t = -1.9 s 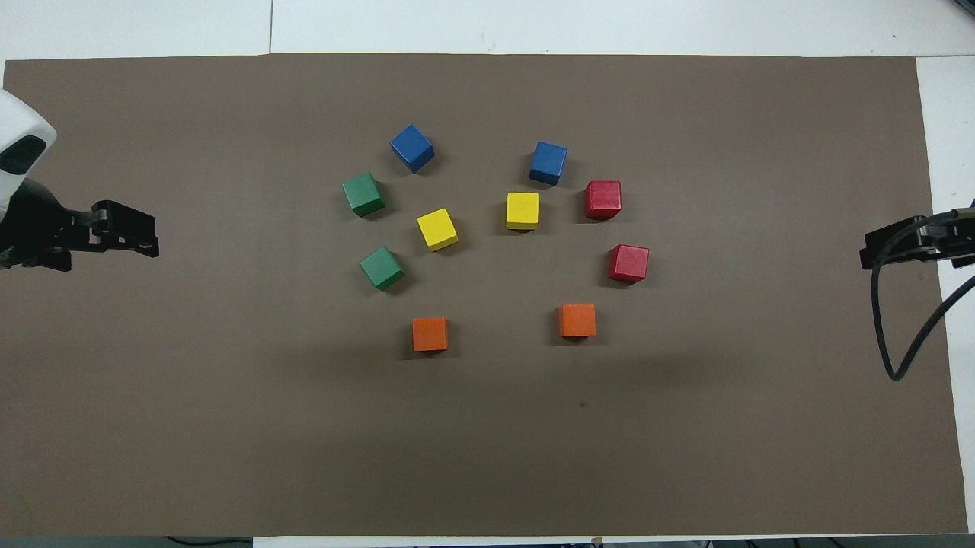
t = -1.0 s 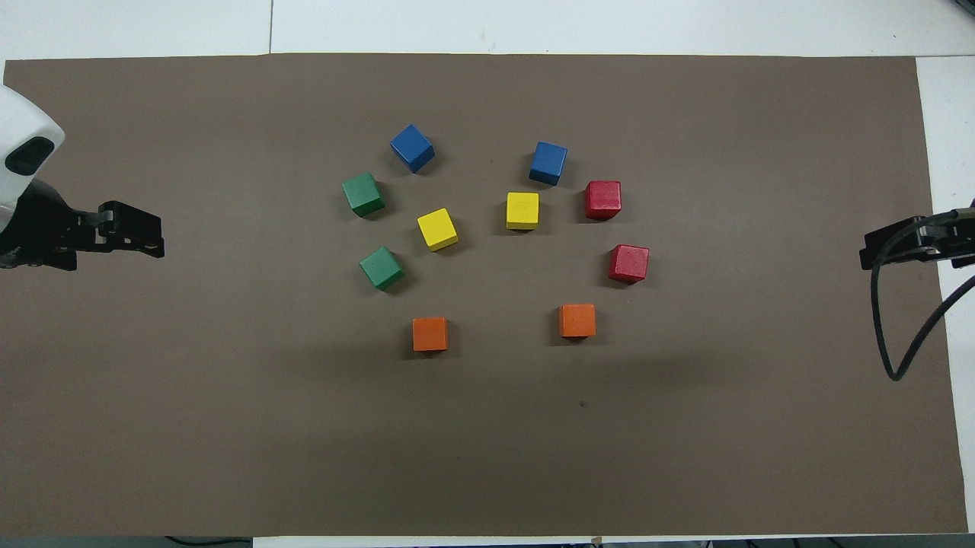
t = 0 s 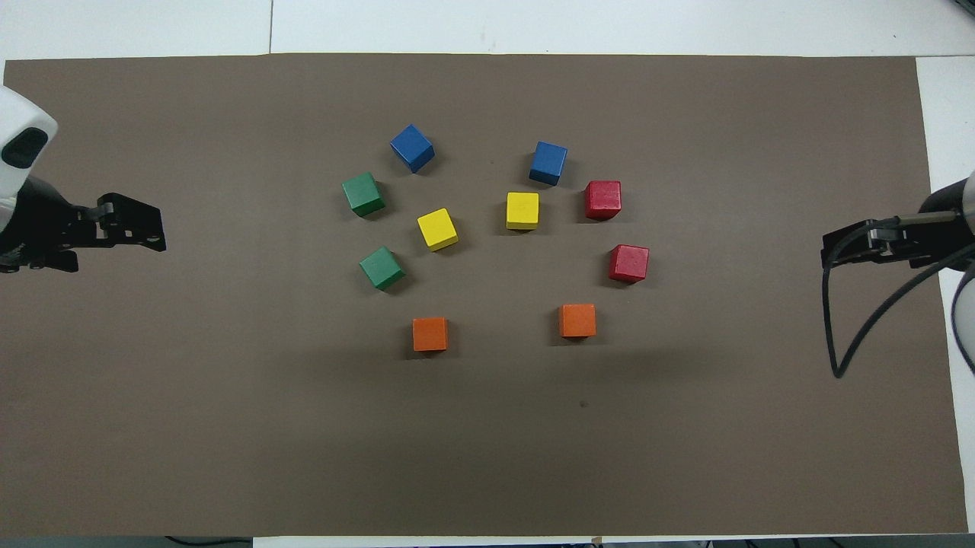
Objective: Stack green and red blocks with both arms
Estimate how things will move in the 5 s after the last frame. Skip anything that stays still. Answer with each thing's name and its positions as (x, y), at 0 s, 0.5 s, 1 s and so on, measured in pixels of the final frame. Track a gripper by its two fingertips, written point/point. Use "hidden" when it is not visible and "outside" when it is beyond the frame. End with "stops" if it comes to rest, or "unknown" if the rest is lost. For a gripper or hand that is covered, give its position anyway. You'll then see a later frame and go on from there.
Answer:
green block: (381, 269) (381, 269) (381, 269) (381, 269) (381, 269) (381, 269) (381, 269) (382, 271) (382, 271) (330, 260) (243, 250)
robot's left gripper: (155, 240)/(72, 261) (257, 215)/(188, 241) (341, 208)/(284, 233) (389, 217)/(339, 245) (390, 231)/(342, 258) (395, 243)/(348, 269) (396, 248)/(349, 274) (403, 252)/(356, 277) (396, 262)/(368, 276) (356, 254)/(326, 265) (249, 242)/(217, 246)
robot's right gripper: (912, 258)/(829, 259) (817, 243)/(741, 242) (734, 231)/(668, 230) (693, 230)/(631, 227) (668, 230)/(610, 226) (659, 234)/(603, 230) (663, 241)/(608, 235) (664, 253)/(610, 245) (662, 260)/(607, 253) stops

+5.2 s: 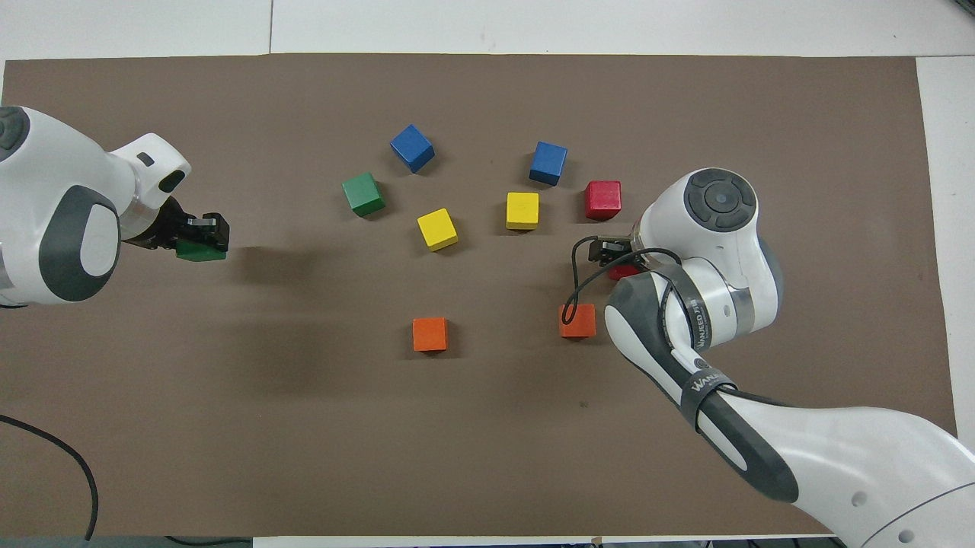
red block: (628, 263) (634, 261) (691, 253) (748, 245) (777, 250) (781, 259) stops
robot's left gripper: (220, 242)/(188, 245) (209, 242)/(178, 244) (213, 248)/(183, 250) (206, 249)/(176, 251) (209, 253)/(179, 256) (210, 253)/(179, 257) (219, 248)/(167, 254) (212, 217)/(158, 227) (300, 184)/(249, 205) (373, 171)/(324, 194) (374, 171)/(324, 192)
robot's right gripper: (658, 266)/(605, 259) (646, 264)/(615, 260) (712, 219)/(680, 220) (791, 222)/(759, 225) (786, 246)/(755, 249) (793, 259)/(762, 261) (803, 261)/(772, 262) (802, 261)/(771, 262) (799, 259)/(768, 261) (799, 260)/(765, 261) (820, 246)/(764, 248)

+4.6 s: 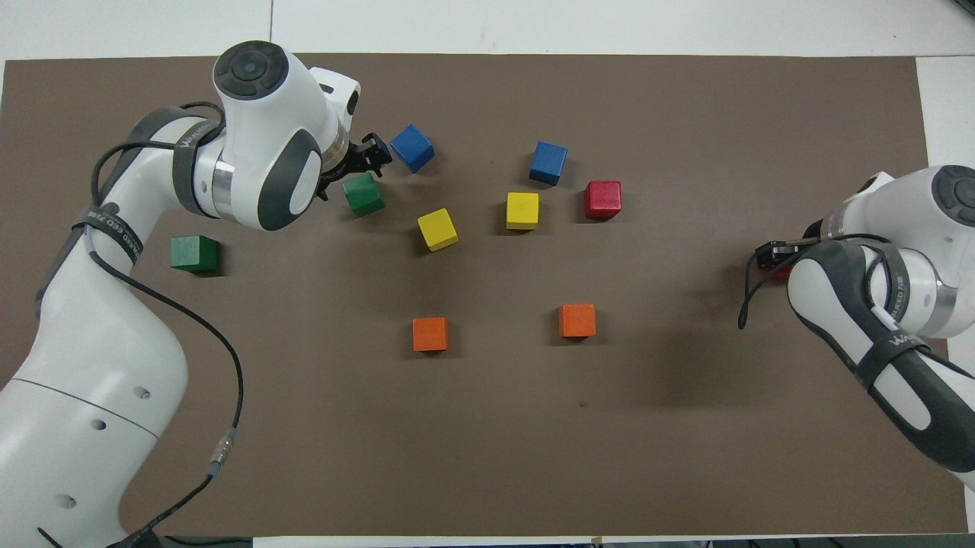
green block: (363, 193) (363, 193) (363, 195) (364, 196) (360, 196) (329, 196) (229, 213) (171, 229) (153, 236) (159, 236) (165, 237)
robot's left gripper: (373, 170)/(324, 192) (376, 175)/(327, 195) (383, 183)/(334, 203) (385, 186)/(337, 205) (377, 191)/(349, 203) (349, 190)/(319, 201) (250, 216)/(214, 218) (185, 231)/(150, 232) (173, 234)/(140, 238) (191, 234)/(158, 235) (185, 235)/(152, 236)
robot's right gripper: (802, 260)/(763, 261) (824, 231)/(767, 235) (773, 191)/(709, 191) (708, 180)/(649, 178) (668, 165)/(610, 161) (641, 165)/(585, 160) (640, 172)/(586, 167) (637, 188)/(584, 183) (634, 197)/(582, 193) stops

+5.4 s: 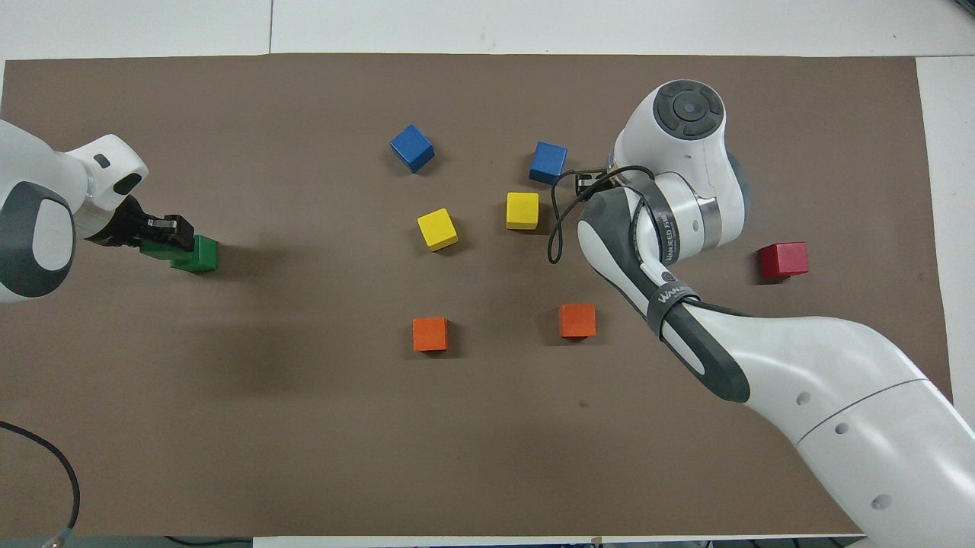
red block: hidden hidden (722, 157) (767, 224) (811, 252) (815, 254) (806, 252) stops
robot's left gripper: (186, 243)/(153, 243) (188, 248)/(156, 249) (191, 250)/(159, 251) (191, 250)/(159, 251) (194, 249)/(156, 251) (197, 243)/(142, 247) (168, 237)/(106, 241) (123, 258)/(47, 260) (139, 254)/(63, 254) (157, 258)/(82, 255) (161, 262)/(86, 260)
robot's right gripper: (625, 199)/(594, 199) (643, 187)/(612, 186) (743, 149)/(707, 152) (786, 214)/(750, 218) (843, 244)/(807, 248) (837, 246)/(802, 250) (827, 241)/(793, 246) (822, 239)/(789, 243) (816, 250)/(783, 253) stops

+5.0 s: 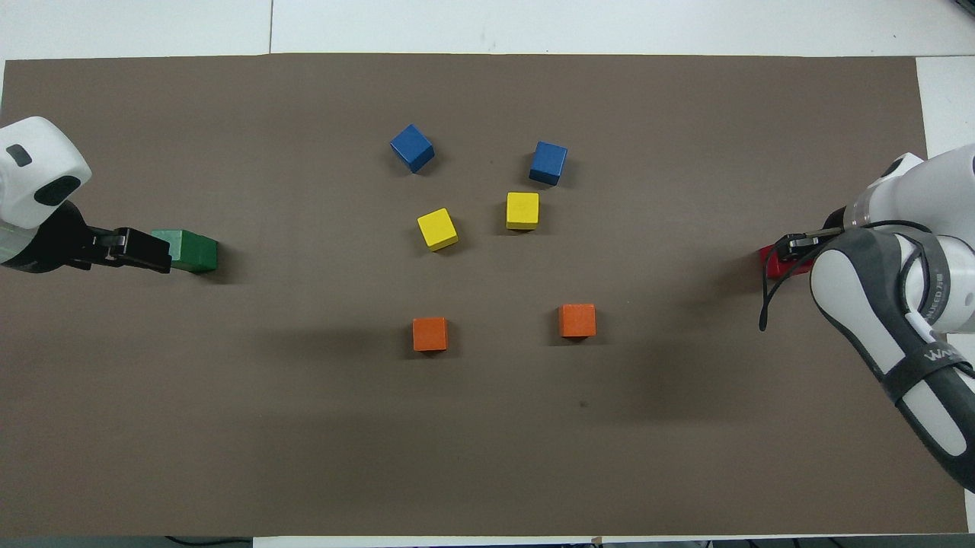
robot's left gripper: (161, 262)/(86, 260) (178, 262)/(103, 257) (177, 254)/(102, 249) (184, 254)/(109, 248) (183, 252)/(108, 246) (185, 252)/(111, 246) (187, 250)/(112, 244) (194, 250)/(119, 242) (197, 250)/(122, 242) (193, 250)/(118, 242) (179, 247)/(104, 241)
robot's right gripper: (816, 252)/(783, 255) (816, 252)/(783, 254) (816, 252)/(783, 253) (817, 251)/(783, 252) (816, 252)/(782, 254) (815, 252)/(782, 254) (817, 252)/(781, 254) (824, 251)/(777, 254) (831, 248)/(775, 250) (841, 213)/(777, 214) (925, 230)/(843, 234)

